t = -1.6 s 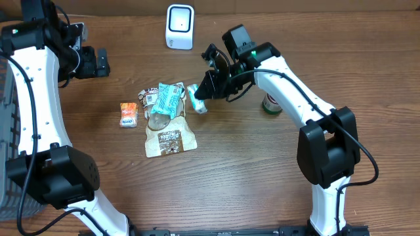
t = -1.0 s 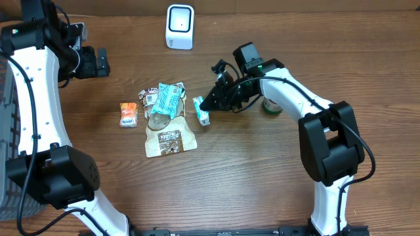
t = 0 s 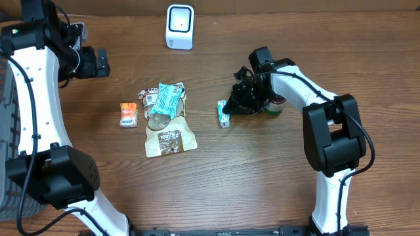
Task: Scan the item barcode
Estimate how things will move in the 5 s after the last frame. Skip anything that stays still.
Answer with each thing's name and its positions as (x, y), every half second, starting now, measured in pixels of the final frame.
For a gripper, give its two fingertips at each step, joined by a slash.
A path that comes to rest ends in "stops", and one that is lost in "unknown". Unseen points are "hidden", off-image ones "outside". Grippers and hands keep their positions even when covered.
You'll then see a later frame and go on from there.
small teal tissue pack: (223, 113) (224, 113) (226, 113) (223, 113) (215, 109) (209, 85) (208, 81) (200, 57) (187, 16) hidden hidden
dark jar with green lid: (275, 102) (281, 101) (287, 101) stops
robot's right gripper: (225, 111)/(227, 112) (243, 112)/(249, 114) (231, 105)/(239, 106) (227, 116)/(229, 117) (218, 111)/(218, 111) (214, 87)/(214, 87) (214, 87)/(214, 87) (212, 76)/(212, 76) (188, 8)/(188, 8) (188, 21)/(188, 21) (185, 22)/(185, 22)

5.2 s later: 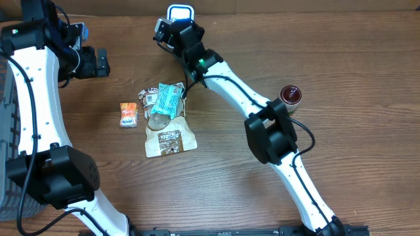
small teal tissue pack: hidden (251, 46) (255, 65) (262, 97) (264, 104) stops
teal wipes packet: (167, 100) (167, 100) (167, 100) (167, 100) (167, 100) (167, 100) (167, 103) (168, 106) (193, 105) (225, 102) (232, 102)
dark jar with green lid: (288, 100) (288, 100) (291, 101) (297, 101) stops
robot's right gripper: (184, 29)/(184, 29) (237, 28)/(237, 28) (258, 95)/(258, 95) (256, 103)/(275, 106) (214, 78)/(228, 82) (166, 98)/(179, 100) (168, 104)/(179, 106) (174, 108)/(174, 108) (199, 104)/(199, 104) (229, 96)/(240, 89) (231, 99)/(243, 100)

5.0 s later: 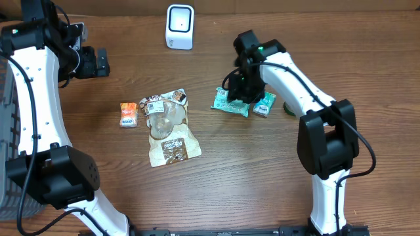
teal wipes packet: (232, 102) (232, 102) (232, 102) (224, 100) (226, 81) hidden hidden hidden hidden (184, 7) (182, 7)
robot's right gripper: (231, 99)/(243, 100) (245, 98)/(255, 102) (240, 99)/(251, 103) (233, 99)/(233, 99) (236, 77)/(236, 77) (244, 73)/(244, 73) (228, 17)/(228, 17) outside (189, 5)/(189, 5) (183, 6)/(183, 6) (182, 5)/(182, 5)

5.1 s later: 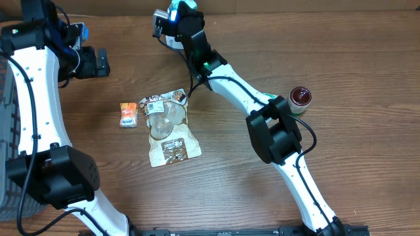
teal wipes packet: (182, 7) (188, 4) (208, 11) (235, 43) (252, 83) (255, 94) hidden (256, 94) (256, 94) hidden hidden
beige and brown snack pouch: (169, 128) (169, 128) (169, 128) (169, 128) (169, 128) (169, 128) (169, 128) (169, 128) (163, 128) (179, 120) (180, 119)
robot's right gripper: (183, 5)/(183, 5) (185, 1)/(185, 1) outside (265, 52)/(265, 52) (260, 84)/(269, 90) (220, 86)/(246, 90) (185, 123)/(207, 122) (173, 124)/(187, 125) (176, 127)/(176, 127) (190, 119)/(190, 119) (195, 113)/(199, 113)

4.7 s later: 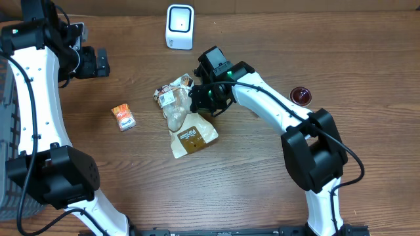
beige and brown snack pouch: (185, 116) (177, 120) (168, 125) (164, 126) (169, 117) (181, 90) (182, 88) (205, 96) (212, 114) (205, 117) (198, 121)
robot's right gripper: (193, 109)/(193, 109) (195, 119)/(201, 119) (193, 118)/(206, 120) (173, 130)/(174, 131) (186, 122)/(186, 122) (192, 87)/(192, 87) (197, 83)/(197, 83) (212, 93)/(212, 93) (219, 108)/(219, 108) (216, 116)/(226, 117) (202, 122)/(214, 125)

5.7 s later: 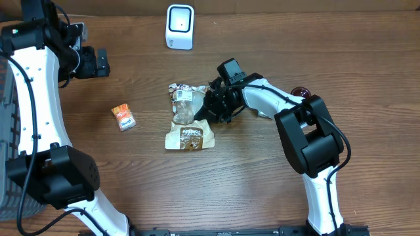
beige and brown snack pouch: (190, 117) (196, 98) (203, 79) (210, 40) (205, 7) (202, 12) (213, 28) (224, 45) (236, 63) (254, 88) (264, 104)
robot's right gripper: (197, 120)/(198, 120) (197, 90)/(197, 90) (212, 78)/(212, 78) (205, 26)/(205, 26) (201, 3)/(201, 3) (199, 15)/(199, 15) (199, 16)/(199, 16) (205, 19)/(205, 18) (245, 65)/(245, 65) (274, 88)/(277, 88) (268, 75)/(284, 78)

